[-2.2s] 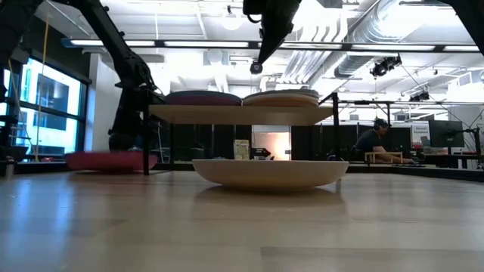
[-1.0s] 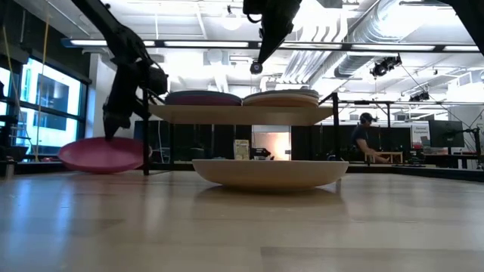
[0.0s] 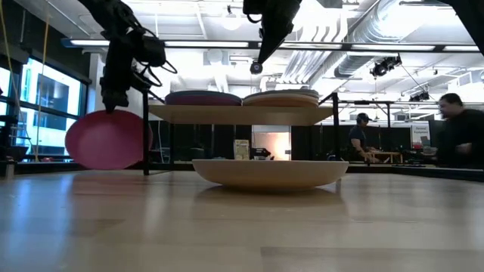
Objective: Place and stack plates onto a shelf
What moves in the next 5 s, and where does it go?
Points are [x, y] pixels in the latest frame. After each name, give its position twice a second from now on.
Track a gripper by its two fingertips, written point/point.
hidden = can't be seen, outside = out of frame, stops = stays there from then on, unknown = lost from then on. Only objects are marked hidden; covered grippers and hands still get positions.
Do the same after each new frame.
pink plate: [109, 141] [111, 128] [113, 115] [118, 104] [126, 85] [149, 52] [179, 48] [197, 64] [202, 74] [206, 83] [206, 87]
robot's left gripper: [111, 110]/[111, 110] [110, 98]/[110, 98] [107, 83]/[107, 84] [104, 73]/[104, 73] [104, 64]/[104, 64] [116, 34]/[116, 34] [150, 37]/[150, 37] [172, 60]/[172, 60] [178, 67]/[178, 67] [173, 79]/[173, 79] [173, 89]/[173, 89]
robot's right gripper: [261, 61]/[261, 62] [261, 61]/[260, 62] [258, 60]/[257, 61] [257, 60]/[257, 61] [257, 59]/[257, 61] [256, 57]/[256, 59] [268, 57]/[267, 58] [289, 61]/[287, 62] [295, 61]/[293, 63] stops

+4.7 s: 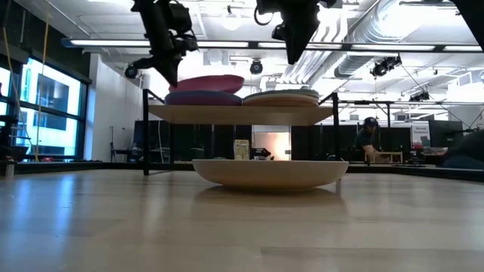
pink plate: [206, 85] [205, 88] [203, 93] stops
robot's left gripper: [174, 86]/[174, 86] [172, 89]/[172, 89] [170, 89]/[174, 88] [166, 78]/[170, 77] [163, 48]/[165, 45] [147, 29]/[149, 27] [128, 44]/[130, 42] [126, 40]/[127, 37] [134, 37]/[136, 34] stops
robot's right gripper: [295, 62]/[293, 63] [295, 62]/[293, 64] [295, 63]/[293, 64] [295, 63]/[293, 64] [302, 69]/[301, 72] [314, 107]/[314, 109] [320, 137]/[321, 138] [327, 137]/[329, 138] [314, 141]/[319, 141] [314, 161]/[322, 161] [317, 172]/[325, 172]

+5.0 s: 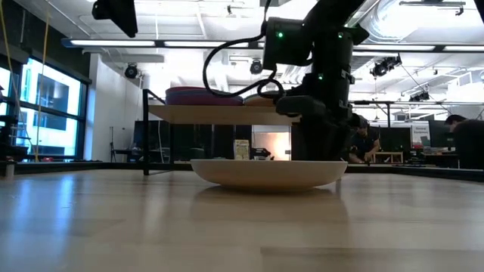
beige plate: [269, 173] [283, 167] [290, 149] [287, 120] [255, 61] [236, 37] [233, 22] [212, 44] [200, 63] [203, 79] [203, 85]
robot's left gripper: [134, 37]/[136, 34] [134, 38]/[136, 35] [134, 38]/[136, 34] [134, 37]/[136, 34] [135, 38]/[137, 35] [140, 37]/[142, 33] [147, 36]/[149, 33] stops
robot's right gripper: [317, 172]/[325, 172] [321, 169]/[321, 169] [311, 116]/[311, 116] [312, 98]/[312, 98] [289, 57]/[289, 57] [270, 49]/[270, 49] [266, 36]/[266, 36] [249, 55]/[249, 55] [234, 67]/[234, 67] [234, 78]/[234, 78] [233, 88]/[233, 88]

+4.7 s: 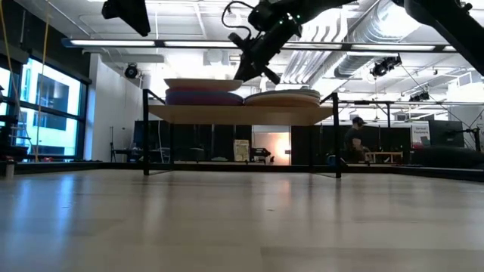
robot's right gripper: [233, 82]/[233, 82] [232, 89]/[232, 89] [233, 90]/[233, 90] [231, 88]/[231, 88] [231, 88]/[232, 88] [230, 97]/[230, 97] [228, 96]/[228, 96] stops

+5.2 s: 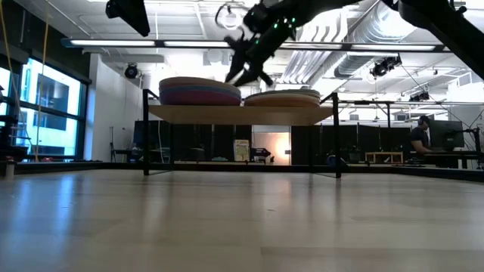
robot's left gripper: [147, 36]/[149, 34] [147, 36]/[149, 34] [156, 32]/[156, 30] [154, 1]/outside outside outside [118, 26]/[115, 22] [128, 44]/[125, 40] [130, 61]/[126, 58] [130, 70]/[127, 68] [122, 66]/[118, 59]
robot's right gripper: [225, 84]/[230, 89] [238, 52]/[242, 56] [266, 48]/[269, 53] [295, 49]/[297, 54] [314, 60]/[315, 65] [319, 78]/[319, 83] [324, 61]/[322, 66] [338, 63]/[335, 68] [350, 80]/[348, 85] [353, 105]/[354, 107] [361, 127]/[362, 129]

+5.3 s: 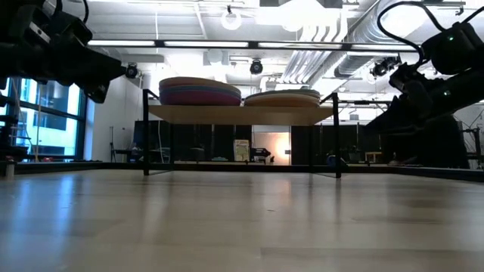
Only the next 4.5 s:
robot's left gripper: [125, 70]/[121, 65] [125, 70]/[121, 65] [118, 57]/[112, 51] [113, 47]/[107, 41] stops
robot's right gripper: [363, 130]/[363, 133] [362, 113]/[362, 116] [367, 78]/[365, 82] [372, 71]/[369, 77] stops

